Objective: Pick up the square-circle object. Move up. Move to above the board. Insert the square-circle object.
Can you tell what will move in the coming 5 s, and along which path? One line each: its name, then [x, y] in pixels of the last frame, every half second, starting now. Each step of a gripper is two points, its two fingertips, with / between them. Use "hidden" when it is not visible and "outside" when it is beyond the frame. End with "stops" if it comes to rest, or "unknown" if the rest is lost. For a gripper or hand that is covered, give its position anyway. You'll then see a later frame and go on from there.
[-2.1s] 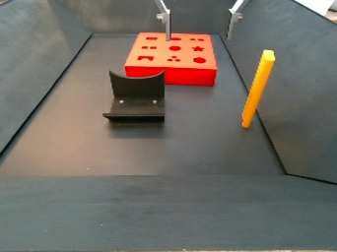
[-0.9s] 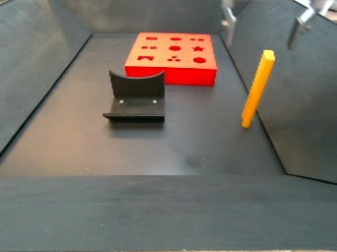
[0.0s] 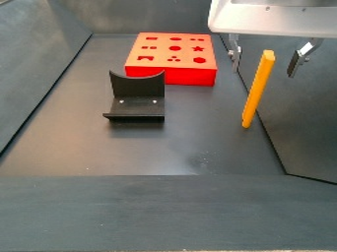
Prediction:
yellow two-pronged square-circle peg: [259, 88] [258, 87] [259, 84] [261, 77] [274, 56] [299, 36] [316, 12] [333, 0] stops
gripper: [238, 71]/[286, 74] [252, 69]/[273, 71] [253, 67]/[274, 69] [253, 60]/[276, 62] [267, 39]/[291, 40] [295, 10]/[323, 10] outside outside stops

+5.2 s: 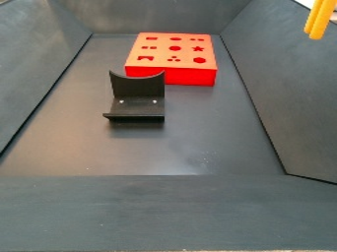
yellow two-pronged square-circle peg: [333, 0] [333, 0] [333, 0] [333, 0] [290, 0] [248, 0] hidden hidden hidden [193, 0] [194, 0]

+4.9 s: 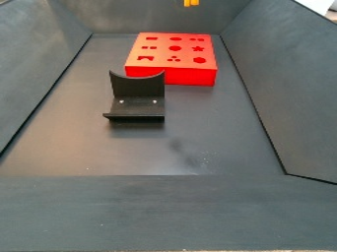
yellow two-pronged square-circle peg: [194, 0] [196, 0] [198, 0] [200, 0] [198, 3] [199, 7] [200, 11] [201, 12] [198, 14] [195, 18] [195, 25]
gripper: outside outside outside outside outside outside outside outside outside [194, 1]/[195, 5] [195, 8]/[195, 13]

